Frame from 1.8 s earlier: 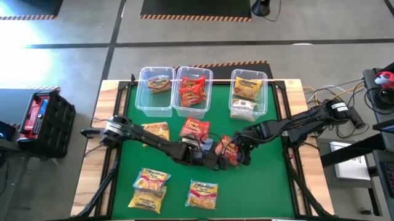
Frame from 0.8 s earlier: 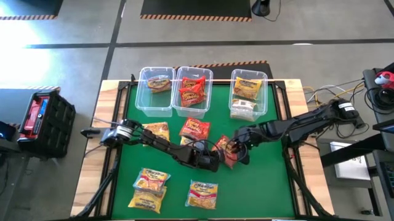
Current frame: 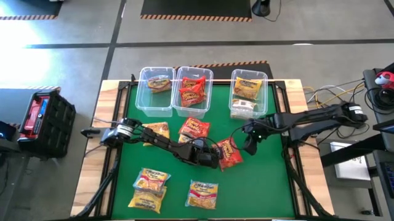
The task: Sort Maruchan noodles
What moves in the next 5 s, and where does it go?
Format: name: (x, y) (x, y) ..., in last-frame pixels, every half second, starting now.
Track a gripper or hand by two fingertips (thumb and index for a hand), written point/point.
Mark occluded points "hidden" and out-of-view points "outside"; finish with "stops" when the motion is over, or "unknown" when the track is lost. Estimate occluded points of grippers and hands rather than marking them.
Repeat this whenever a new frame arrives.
robot's left gripper: (210, 155)/(215, 154) (210, 155)/(215, 154) (210, 155)/(215, 155) (210, 155)/(215, 154) (212, 153)/(217, 152) (210, 152)/(215, 152) (204, 149)/(209, 148) (217, 151)/(222, 151) (219, 158)/(224, 157) (218, 157)/(223, 156) (215, 158)/(220, 157)
robot's right gripper: (243, 146)/(246, 140) (236, 149)/(239, 143) (228, 152)/(232, 146) (228, 152)/(230, 147) (228, 151)/(230, 148) (232, 152)/(233, 148) (233, 150)/(234, 146) (236, 149)/(237, 145) (240, 150)/(242, 146) (236, 149)/(237, 145) (236, 150)/(237, 146)

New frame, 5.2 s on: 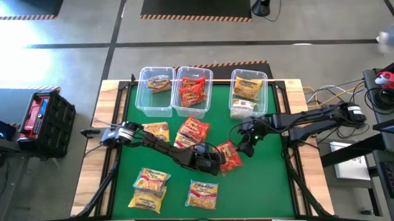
red noodle packet: (228, 158) (227, 157) (227, 157) (227, 157) (227, 157) (227, 157) (229, 158) (226, 147) (217, 116) (203, 90) (193, 93)
robot's left gripper: (213, 159)/(219, 159) (212, 160)/(217, 159) (211, 160)/(217, 159) (211, 160)/(217, 159) (211, 159)/(217, 158) (212, 158)/(217, 157) (215, 156)/(220, 155) (199, 152)/(205, 152) (183, 150)/(189, 151) (173, 143)/(179, 144) (167, 142)/(173, 142)
robot's right gripper: (236, 150)/(237, 147) (238, 153)/(240, 148) (233, 152)/(235, 146) (229, 154)/(232, 149) (226, 157)/(228, 153) (226, 156)/(228, 153) (228, 157)/(229, 154) (228, 148)/(228, 146) (220, 115)/(221, 111) (207, 87)/(209, 83) (194, 88)/(196, 83)

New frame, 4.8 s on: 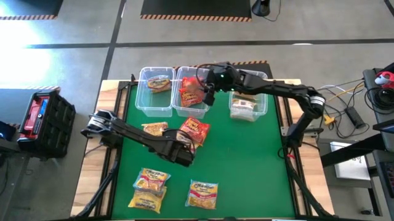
red noodle packet: (193, 90) (192, 97) (191, 100) stops
yellow noodle packet with red stripe: (151, 180) (151, 180) (151, 180) (151, 180) (151, 180) (151, 180) (151, 180) (153, 174) (154, 167) (155, 161) (155, 161)
robot's left gripper: (170, 143)/(176, 143) (163, 141)/(169, 141) (172, 141)/(178, 141) (174, 137)/(180, 138) (148, 132)/(154, 133) (157, 152)/(162, 154) (147, 190)/(151, 193) (146, 186)/(152, 189) (153, 193)/(159, 195) (147, 200)/(154, 202) (149, 196)/(155, 197)
robot's right gripper: (199, 86)/(200, 82) (193, 89)/(194, 84) (210, 88)/(212, 84) (231, 104)/(233, 100) (232, 112)/(234, 108) (222, 134)/(224, 131) (222, 147)/(224, 144) (224, 153)/(225, 150) (225, 159)/(227, 155) (227, 161)/(227, 157) (228, 161)/(228, 157)

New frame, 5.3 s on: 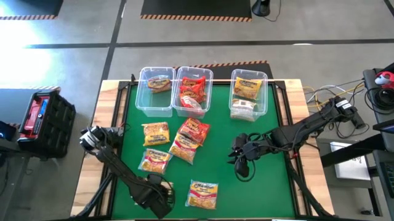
yellow noodle packet with red stripe: (183, 149) (182, 145) (180, 142) (180, 142) (180, 140) stops
yellow noodle packet: (156, 192) (166, 179) (174, 169) (176, 170) (185, 167) (195, 162) (196, 164) (211, 161) (215, 160) stops
orange vacuum cleaner: hidden hidden hidden hidden hidden hidden (391, 43) (383, 37) (353, 34) (295, 33) (230, 33)
human hand: outside outside outside outside outside outside outside outside (363, 2)/(358, 4) (321, 3)/(316, 4) outside
robot's left gripper: (156, 192)/(162, 194) (172, 174)/(178, 174) (174, 175)/(179, 177) (170, 174)/(176, 177) (182, 172)/(187, 173) (205, 160)/(211, 162) (183, 168)/(189, 170) (203, 166)/(208, 168) (204, 161)/(209, 164) (204, 157)/(209, 160) (201, 157)/(206, 159)
robot's right gripper: (228, 161)/(229, 156) (228, 161)/(229, 156) (228, 161)/(229, 156) (231, 160)/(232, 156) (231, 160)/(232, 156) (231, 160)/(232, 156) (230, 161)/(232, 157) (230, 161)/(233, 156) (236, 163)/(239, 159) (227, 166)/(230, 163) (227, 165)/(230, 163)

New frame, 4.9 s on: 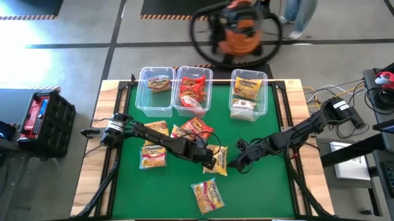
yellow noodle packet: (215, 160) (214, 159) (217, 160) (218, 160) (219, 160) (219, 160) (218, 159) (222, 158) stops
orange vacuum cleaner: (238, 33) (195, 37) (194, 37) (193, 37) (157, 33) (119, 20) (107, 11) (100, 5) stops
human hand: outside (296, 12)/(299, 15) (230, 4)/(234, 7) (183, 13)/(185, 17) (142, 5)/(139, 9) (191, 8)/(193, 13) outside outside outside outside outside
robot's left gripper: (201, 157)/(206, 159) (199, 157)/(204, 159) (198, 157)/(203, 160) (198, 153)/(202, 157) (205, 156)/(209, 160) (205, 159)/(210, 161) (199, 161)/(204, 164) (199, 161)/(204, 164) (207, 158)/(212, 161) (214, 158)/(219, 160) (210, 159)/(215, 161)
robot's right gripper: (227, 165)/(230, 163) (225, 160)/(228, 158) (224, 157)/(227, 155) (228, 154)/(232, 153) (226, 155)/(230, 153) (225, 153)/(229, 152) (225, 156)/(229, 154) (223, 154)/(227, 152) (227, 155)/(232, 153) (227, 155)/(232, 153) (226, 158)/(231, 156)

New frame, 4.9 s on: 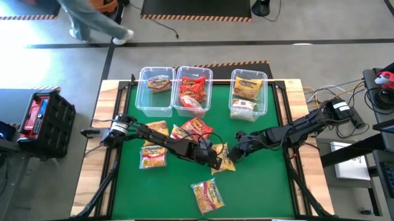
yellow noodle packet: (222, 158) (222, 158) (219, 159) (214, 159) (213, 158) (212, 159) (212, 159) (213, 159) (214, 159) (215, 159) (220, 160)
orange vacuum cleaner: (99, 2) (97, 4) (86, 9) (73, 16) (63, 21) (48, 25) (26, 28) (15, 28) (10, 25) (6, 23) (4, 26)
robot's left gripper: (210, 159)/(215, 161) (209, 160)/(214, 162) (204, 160)/(209, 163) (203, 157)/(208, 160) (199, 156)/(204, 159) (196, 156)/(201, 159) (196, 157)/(201, 159) (196, 158)/(201, 160) (198, 159)/(203, 161) (200, 159)/(205, 161) (198, 153)/(203, 156)
robot's right gripper: (227, 156)/(232, 154) (226, 157)/(232, 154) (227, 158)/(233, 156) (228, 157)/(233, 155) (228, 156)/(233, 154) (225, 155)/(230, 153) (217, 160)/(223, 159) (213, 161)/(218, 158) (211, 159)/(215, 157) (213, 160)/(215, 158) (218, 161)/(220, 159)

